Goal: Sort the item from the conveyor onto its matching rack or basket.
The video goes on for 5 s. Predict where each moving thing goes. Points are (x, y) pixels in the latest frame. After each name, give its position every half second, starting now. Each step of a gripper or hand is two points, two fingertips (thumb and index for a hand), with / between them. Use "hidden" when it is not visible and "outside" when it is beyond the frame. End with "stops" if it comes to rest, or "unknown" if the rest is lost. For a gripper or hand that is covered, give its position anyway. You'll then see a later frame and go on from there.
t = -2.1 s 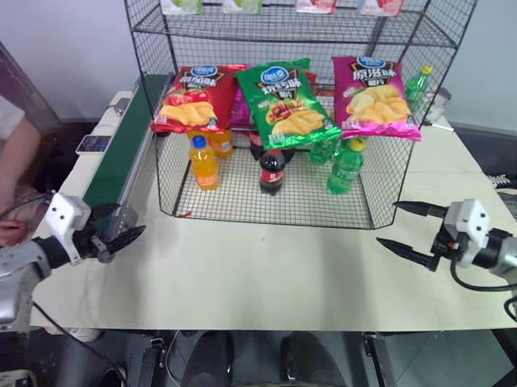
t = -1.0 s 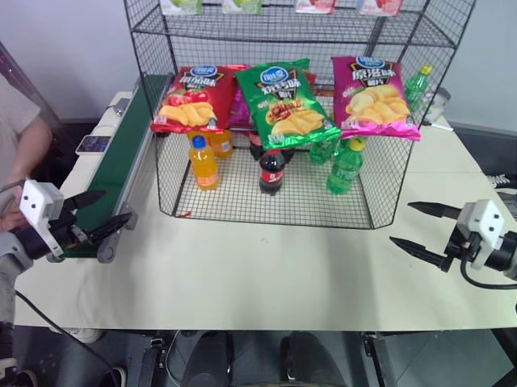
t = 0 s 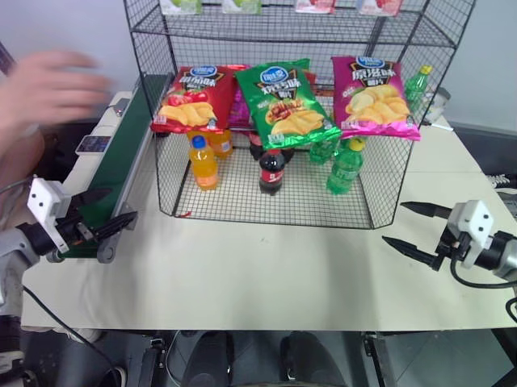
green chip bag: (286, 106) (271, 108) (252, 110) (124, 96) (94, 91) (146, 98) (148, 100) (141, 103) (132, 117) (123, 133) (116, 150)
left gripper: (112, 189)/(137, 212) (123, 190)/(148, 212) (135, 193)/(157, 214) (138, 191)/(160, 212) (136, 194)/(159, 214) (136, 190)/(161, 210) (136, 189)/(160, 209) (133, 189)/(158, 209) (125, 191)/(152, 214) (96, 195)/(128, 223) (58, 205)/(94, 235)
right gripper: (400, 204)/(381, 237) (392, 201)/(374, 233) (387, 199)/(369, 230) (380, 197)/(362, 228) (378, 189)/(359, 219) (375, 184)/(355, 213) (370, 181)/(351, 210) (363, 183)/(344, 213) (352, 185)/(335, 216) (333, 192)/(321, 225) (307, 203)/(301, 241)
hand on the right: (92, 94)/(99, 62) (179, 87)/(192, 74) (200, 93)/(216, 89) (96, 70)/(114, 65) (97, 67)/(105, 71) (160, 89)/(166, 95) (166, 90)/(174, 91) (122, 115)/(130, 114) (63, 155)/(72, 164) (70, 159)/(80, 167) (69, 158)/(80, 166)
hand on the left: outside outside (2, 217)/(10, 226) (2, 219)/(10, 230) (2, 225)/(11, 237) (2, 226)/(11, 239) (2, 226)/(10, 239) (2, 226)/(10, 239) outside outside outside

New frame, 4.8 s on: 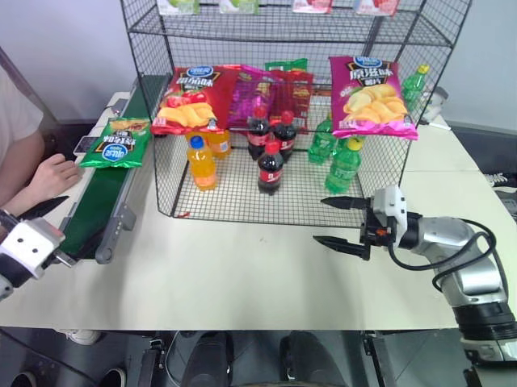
green chip bag: (118, 143) (112, 160) (103, 181) (95, 202) (90, 216) (92, 202) (85, 226) (183, 200) (233, 214) (250, 223) (277, 142)
left gripper: (69, 197)/(105, 231) (40, 218)/(77, 243) (45, 213)/(79, 237) (61, 207)/(92, 235) (77, 208)/(95, 232) (87, 210)/(94, 222) (74, 231)/(69, 240) (172, 212)/(160, 215) (212, 222)/(199, 222) (229, 224)/(214, 221) (197, 210)/(188, 196)
right gripper: (320, 201)/(313, 237) (288, 206)/(284, 246) (286, 206)/(282, 244) (289, 199)/(284, 238) (296, 193)/(291, 231) (300, 192)/(293, 231) (305, 193)/(299, 228) (297, 211)/(305, 239) (284, 214)/(286, 239) (272, 229)/(267, 241) (296, 162)/(291, 178)
hand on the right: (69, 158)/(79, 167) (70, 158)/(81, 164) (69, 159)/(79, 166) (68, 160)/(77, 168) (69, 160)/(78, 168) (69, 160)/(79, 169) (66, 162)/(75, 171) (68, 160)/(78, 169) (70, 159)/(79, 168) (85, 122)/(95, 131) (87, 142)/(100, 139)

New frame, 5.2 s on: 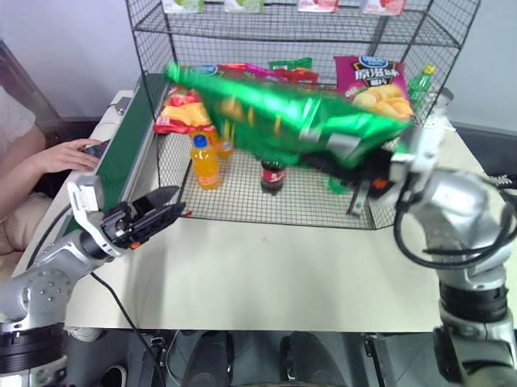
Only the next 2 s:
green chip bag: (287, 115) (286, 95) (292, 92) (287, 96) (283, 97)
smartphone: (94, 150) (44, 161) hidden hidden hidden
left gripper: (186, 205)/(179, 187) (189, 190)/(169, 170) (193, 189)/(167, 165) (195, 193)/(168, 170) (195, 200)/(167, 178)
right gripper: (304, 140)/(299, 156) (314, 97)/(308, 113) (316, 85)/(304, 106) (314, 85)/(289, 118) (311, 106)/(275, 148)
hand on the left: outside (24, 167)/(27, 191) outside outside (23, 213)/(32, 225)

